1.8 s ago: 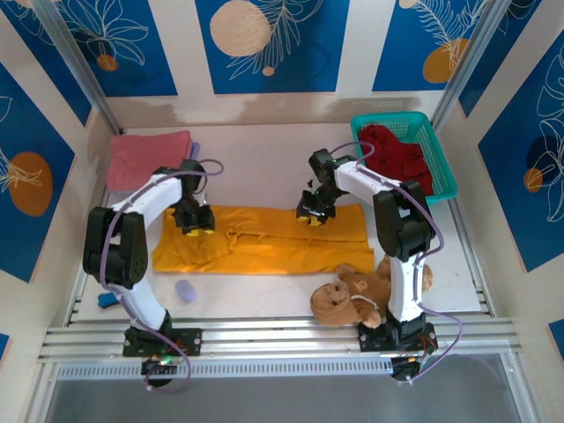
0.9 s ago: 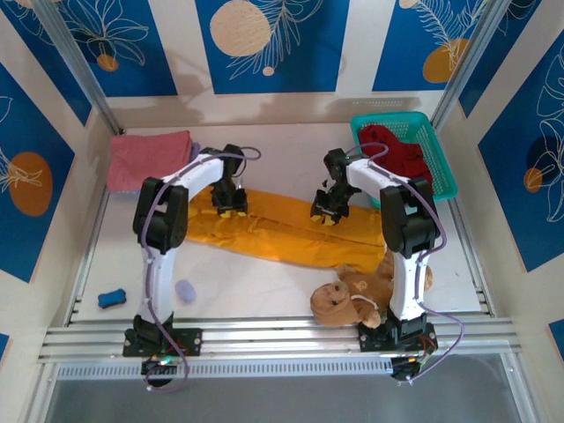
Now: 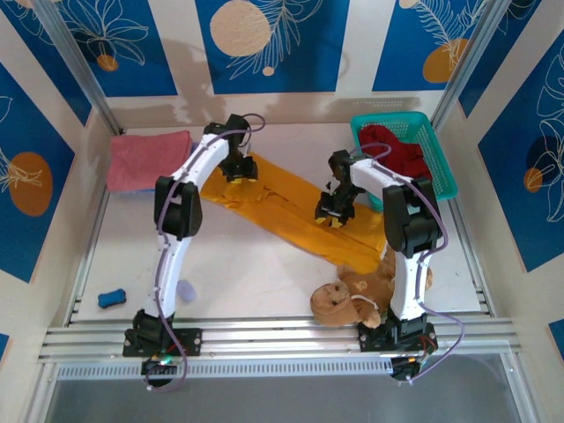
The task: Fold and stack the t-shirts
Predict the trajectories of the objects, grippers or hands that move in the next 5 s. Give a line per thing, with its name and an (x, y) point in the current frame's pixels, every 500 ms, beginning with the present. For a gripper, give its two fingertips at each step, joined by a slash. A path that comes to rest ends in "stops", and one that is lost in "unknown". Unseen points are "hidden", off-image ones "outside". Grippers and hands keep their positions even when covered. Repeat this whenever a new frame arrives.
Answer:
orange t-shirt: (293, 212) (293, 211) (290, 201) (286, 194) (286, 194) (285, 195) (284, 202) (283, 208) (282, 207) (277, 212) (274, 216)
robot's left gripper: (242, 182)/(253, 181) (240, 200)/(251, 196) (240, 204)/(250, 200) (228, 185)/(239, 181) (227, 182)/(237, 176) (227, 184)/(237, 178) (239, 167)/(248, 161) (250, 163)/(258, 157) (249, 148)/(258, 141) (243, 148)/(254, 142) (231, 185)/(244, 179)
robot's right gripper: (319, 222)/(330, 225) (316, 219)/(333, 221) (306, 224)/(324, 225) (309, 221)/(326, 223) (320, 217)/(337, 219) (313, 227)/(329, 231) (292, 246)/(308, 251) (263, 268)/(280, 272) (285, 243)/(310, 249) (269, 257)/(298, 265) (263, 260)/(292, 269)

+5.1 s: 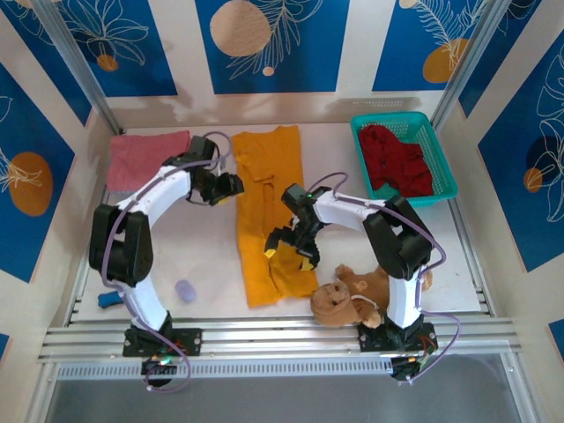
orange t-shirt: (274, 217) (276, 217) (277, 217) (275, 217) (265, 218) (262, 219) (262, 219) (262, 219) (262, 218) (262, 217) (262, 202)
robot's left gripper: (229, 199)/(243, 193) (245, 235)/(259, 231) (260, 241)/(275, 238) (253, 248)/(269, 246) (236, 248)/(253, 247) (228, 243)/(246, 242) (217, 274)/(232, 273) (214, 295)/(226, 294) (218, 302)/(227, 301) (226, 296)/(226, 296) (242, 246)/(242, 246)
robot's right gripper: (270, 257)/(299, 268) (281, 251)/(308, 265) (289, 231)/(316, 246) (281, 239)/(309, 252) (279, 254)/(307, 265) (283, 274)/(305, 279) (289, 287)/(303, 290) (293, 293)/(305, 295) (294, 294)/(301, 295) (295, 290)/(296, 290) (294, 248)/(294, 249)

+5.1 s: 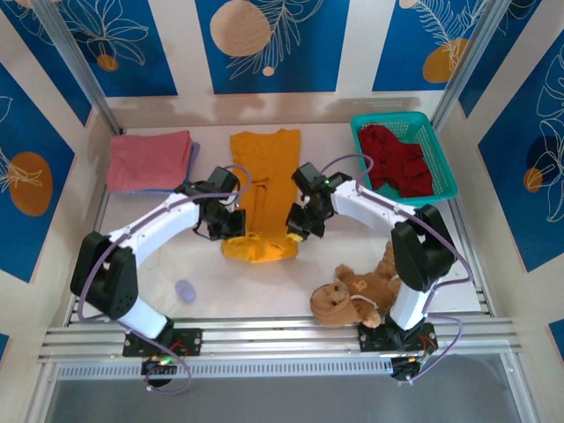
orange t-shirt: (263, 198) (263, 189) (263, 184) (263, 183) (263, 183) (263, 184) (266, 202) stops
robot's left gripper: (241, 236)/(241, 236) (239, 200)/(239, 200) (238, 190)/(238, 190) (228, 183)/(235, 179) (225, 189)/(234, 184) (231, 231)/(241, 227) (232, 250)/(242, 247) (225, 258)/(235, 254) (227, 262)/(235, 259) (229, 261)/(230, 261) (230, 259)/(230, 259)
robot's right gripper: (292, 237)/(293, 237) (290, 200)/(291, 200) (294, 187)/(294, 188) (293, 176)/(305, 183) (285, 189)/(297, 197) (278, 220)/(291, 226) (285, 240)/(298, 245) (295, 250)/(310, 255) (299, 249)/(308, 253) (300, 252)/(301, 252) (301, 255)/(301, 255)

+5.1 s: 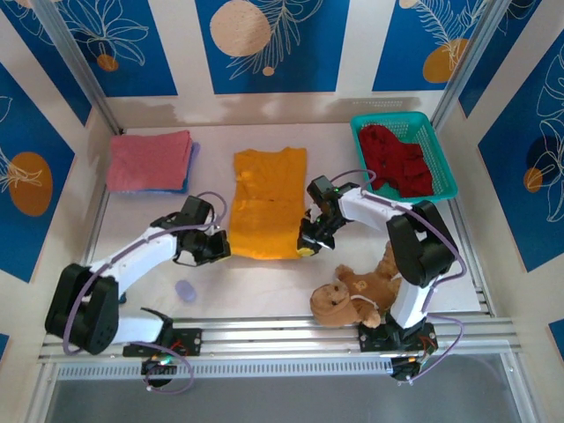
orange t-shirt: (269, 204) (265, 217) (263, 233) (262, 240) (262, 235) (263, 229) (264, 225) (264, 220) (264, 205) (268, 197) (269, 198)
robot's left gripper: (229, 255)/(229, 255) (221, 263)/(221, 263) (215, 276)/(215, 276) (211, 287)/(211, 287) (226, 255)/(226, 255) (226, 226)/(226, 226) (232, 204)/(232, 204) (236, 187)/(236, 187) (243, 163)/(243, 163) (252, 166)/(257, 161) (245, 160)/(256, 154)
robot's right gripper: (300, 253)/(300, 253) (293, 267)/(294, 267) (290, 286)/(291, 286) (290, 290)/(290, 290) (295, 271)/(296, 271) (295, 242)/(295, 243) (301, 223)/(301, 224) (305, 206)/(305, 206) (307, 184)/(308, 184) (310, 177)/(316, 182) (295, 179)/(304, 186)

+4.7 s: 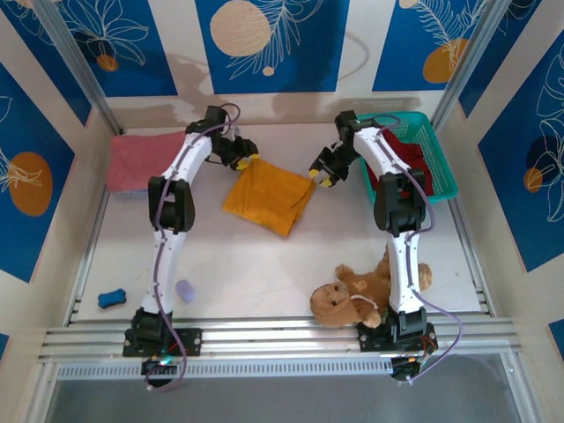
orange t-shirt: (269, 197) (269, 199) (270, 205) (272, 213) stops
robot's left gripper: (249, 164)/(257, 156) (248, 183)/(258, 178) (243, 220)/(251, 216) (241, 219)/(251, 215) (242, 221)/(252, 216) (241, 225)/(251, 221) (241, 227)/(251, 222) (240, 229)/(251, 224) stops
robot's right gripper: (311, 177)/(320, 183) (278, 193)/(286, 200) (291, 207)/(300, 213) (300, 195)/(313, 199) (295, 212)/(309, 214) (296, 216)/(314, 217) (298, 218)/(308, 219) (297, 216)/(298, 216) (305, 222)/(306, 222) (303, 220)/(311, 222) (291, 211)/(300, 216)

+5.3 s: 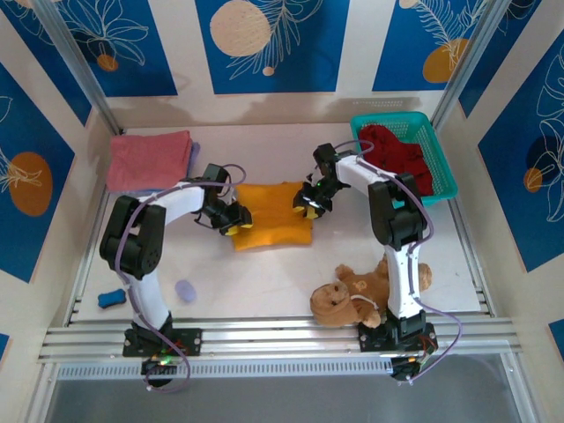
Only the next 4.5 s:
orange t-shirt: (271, 215) (271, 215) (271, 215) (275, 215) (264, 211) (234, 201) (221, 181) (206, 143) (194, 133) (179, 133)
robot's left gripper: (239, 231)/(250, 226) (230, 213)/(244, 208) (232, 221)/(247, 218) (248, 221)/(250, 221) (236, 207)/(236, 207) (212, 184)/(212, 184) (206, 160)/(206, 160) (199, 131)/(199, 131) (185, 118)/(185, 118) (162, 119)/(163, 119)
robot's right gripper: (295, 211)/(305, 216) (304, 206)/(315, 210) (306, 212)/(317, 215) (316, 208)/(327, 212) (319, 212)/(330, 216) (318, 213)/(329, 217) (318, 214)/(329, 218) (317, 209)/(329, 214) (318, 208)/(329, 213) (317, 202)/(329, 206)

